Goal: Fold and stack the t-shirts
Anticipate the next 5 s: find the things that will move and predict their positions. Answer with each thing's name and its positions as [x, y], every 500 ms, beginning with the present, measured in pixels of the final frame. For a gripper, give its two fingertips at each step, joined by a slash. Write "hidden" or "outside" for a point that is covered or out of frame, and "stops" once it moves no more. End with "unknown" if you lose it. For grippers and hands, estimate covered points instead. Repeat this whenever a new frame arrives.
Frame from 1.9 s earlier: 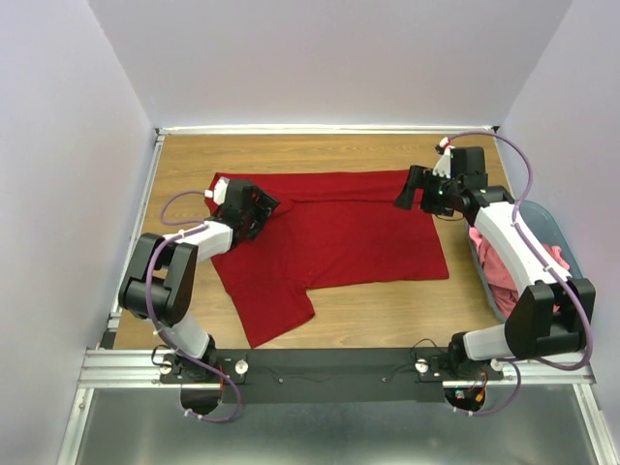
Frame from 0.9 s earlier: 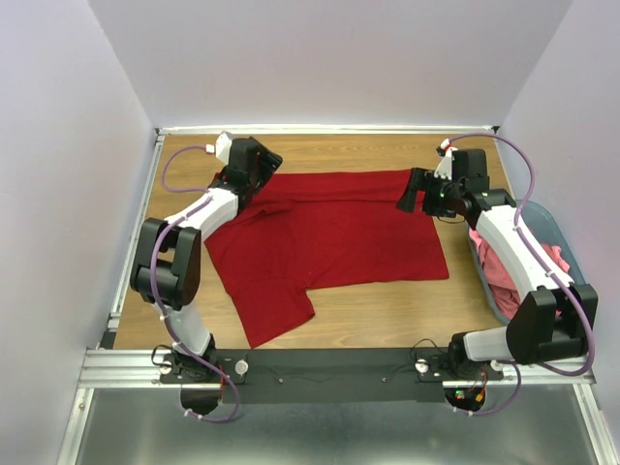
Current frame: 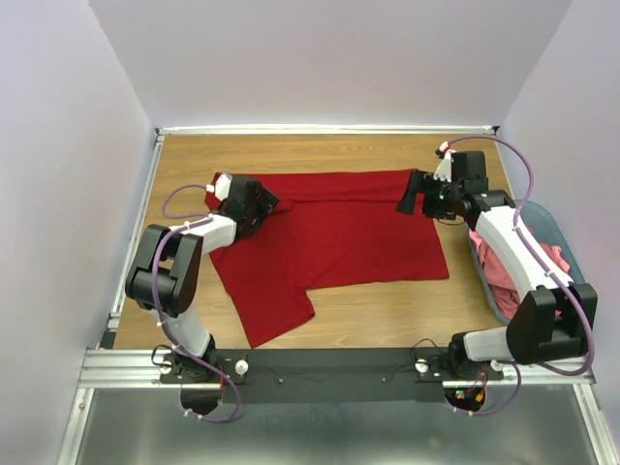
red t-shirt: [319, 243] [319, 243] [319, 243] [319, 243] [319, 243] [324, 247] [331, 252] stops
robot's left gripper: [259, 221]/[276, 200] [264, 203]/[280, 182] [254, 184]/[273, 164] [208, 208]/[224, 191] [221, 221]/[235, 211] [220, 219]/[236, 209] [234, 221]/[245, 215] [241, 226]/[250, 221] [247, 228]/[247, 228] [245, 218]/[245, 218] [244, 213]/[244, 213]
robot's right gripper: [398, 208]/[425, 211] [398, 209]/[425, 213] [399, 212]/[425, 215] [394, 214]/[418, 216] [331, 210]/[340, 211] [339, 244]/[349, 247] [346, 235]/[358, 237] [312, 204]/[322, 205] [299, 211]/[306, 213] [292, 214]/[298, 216] [283, 222]/[294, 224]

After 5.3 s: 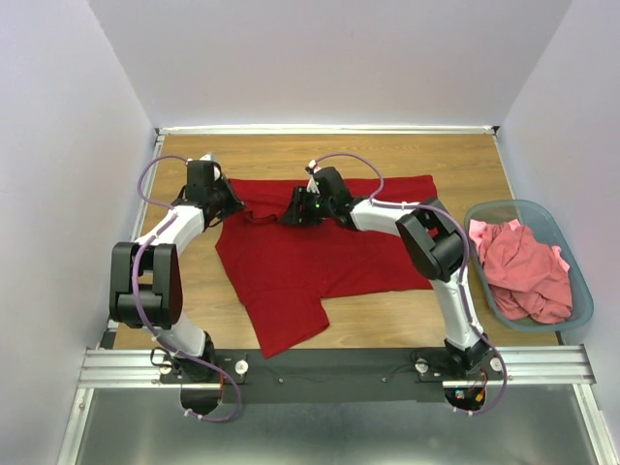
robot's left gripper: [244, 205]/[244, 205] [244, 205]/[244, 205] [246, 209]/[246, 209] [247, 214]/[247, 214] [246, 215]/[246, 215] [243, 217]/[243, 217] [241, 224]/[241, 224] [240, 225]/[240, 225] [238, 229]/[238, 229] stops
robot's right gripper: [281, 221]/[293, 221] [282, 215]/[289, 215] [276, 206]/[284, 206] [284, 201]/[288, 201] [291, 205]/[291, 205] [302, 216]/[303, 216] [297, 211]/[308, 208] [296, 212]/[306, 211] [294, 224]/[301, 225] [295, 227]/[295, 227] [300, 234]/[300, 234]

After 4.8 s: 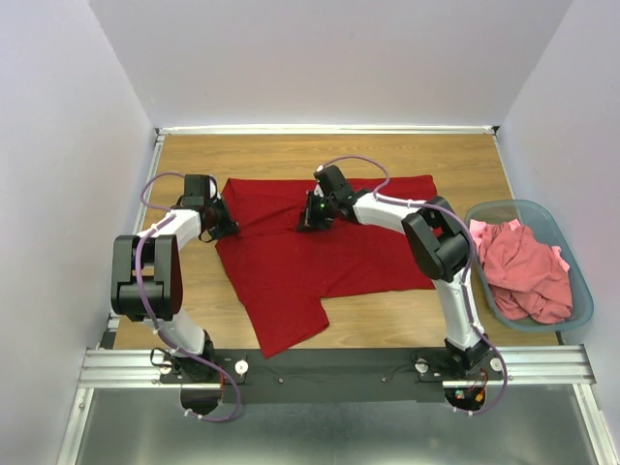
red t-shirt: [331, 252] [331, 252] [331, 252] [331, 252] [330, 249] [327, 228] [326, 218] [325, 218] [325, 218] [324, 219] [318, 222]
robot's left gripper: [239, 230]/[239, 230] [238, 232]/[238, 232] [225, 238]/[244, 229] [240, 195]/[251, 191] [244, 193]/[253, 189] [237, 165]/[249, 160] [208, 168]/[230, 154] [229, 265]/[243, 255] [232, 258]/[242, 251] [237, 256]/[241, 254] [230, 259]/[230, 259]
robot's right gripper: [297, 230]/[297, 230] [302, 236]/[302, 236] [301, 232]/[310, 234] [371, 197]/[390, 201] [402, 198]/[420, 203] [400, 173]/[417, 179] [413, 173]/[436, 181] [422, 231]/[448, 239] [421, 236]/[447, 244] stops

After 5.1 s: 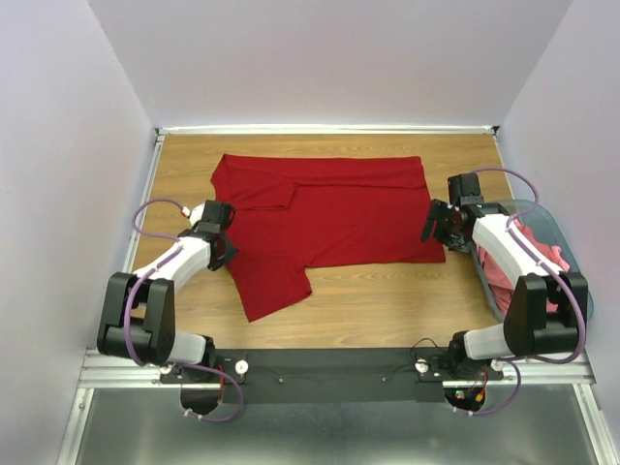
red t-shirt: [317, 223] [311, 226] [311, 226] [311, 226] [311, 226] [311, 225] [310, 221] [310, 214] [309, 206] stops
robot's left gripper: [226, 260]/[226, 260] [218, 261]/[218, 261] [218, 261]/[218, 261] [219, 262]/[219, 262] [219, 262]/[219, 262] [218, 261]/[218, 261] [212, 247]/[212, 247] [211, 219]/[211, 219] stops
robot's right gripper: [425, 239]/[448, 248] [429, 258]/[444, 264] [430, 264]/[439, 268] [429, 260]/[440, 265] [428, 260]/[441, 266] [434, 262]/[434, 262] [437, 245]/[437, 245] [434, 218]/[434, 218] [430, 215]/[430, 215] stops

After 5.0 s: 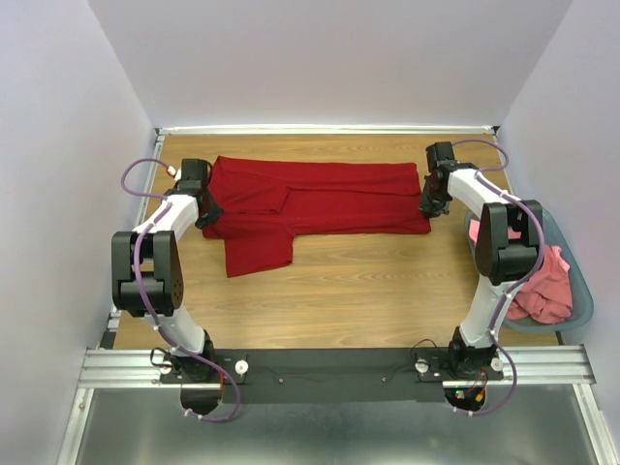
robot's left gripper: [212, 220]/[212, 220] [212, 210]/[212, 210] [213, 212]/[213, 212] [213, 212]/[213, 212] [205, 217]/[219, 208] [203, 232]/[230, 218] [219, 265]/[238, 255] [228, 259]/[233, 256] [232, 258]/[232, 258] [234, 211]/[234, 211] [235, 187]/[235, 187]
robot's right gripper: [428, 217]/[428, 217] [428, 220]/[428, 220] [428, 221]/[428, 221] [428, 219]/[428, 219] [423, 212]/[431, 214] [374, 197]/[398, 202] [305, 245]/[318, 248] [284, 250]/[294, 253] [284, 253]/[284, 253] [287, 215]/[287, 215] [292, 194]/[292, 194]

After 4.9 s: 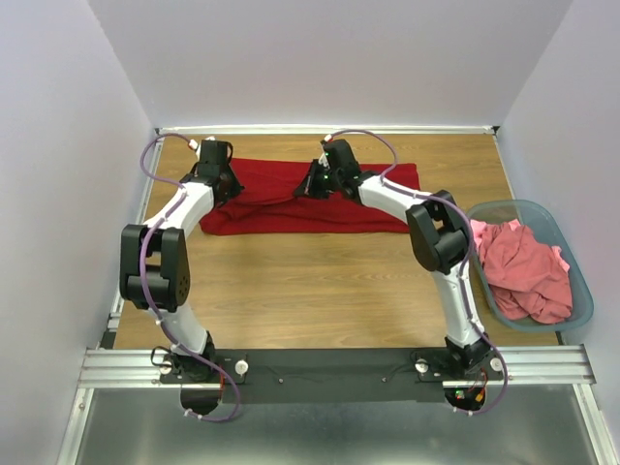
robot's left gripper: [236, 191]/[236, 191] [237, 183]/[237, 183] [238, 171]/[238, 171] [239, 174]/[239, 174] [230, 165]/[250, 155] [243, 176]/[265, 163] [260, 191]/[278, 172] [266, 188]/[281, 168] [267, 161]/[282, 140] [254, 163]/[275, 149] [298, 200]/[309, 198]
robot's right gripper: [293, 195]/[293, 195] [291, 189]/[291, 189] [292, 184]/[292, 184] [293, 185]/[294, 185] [293, 172]/[307, 176] [326, 185]/[347, 186] [349, 213]/[375, 212] [356, 210]/[384, 208] [359, 211]/[387, 209] [364, 218]/[372, 217] [362, 225]/[363, 225]

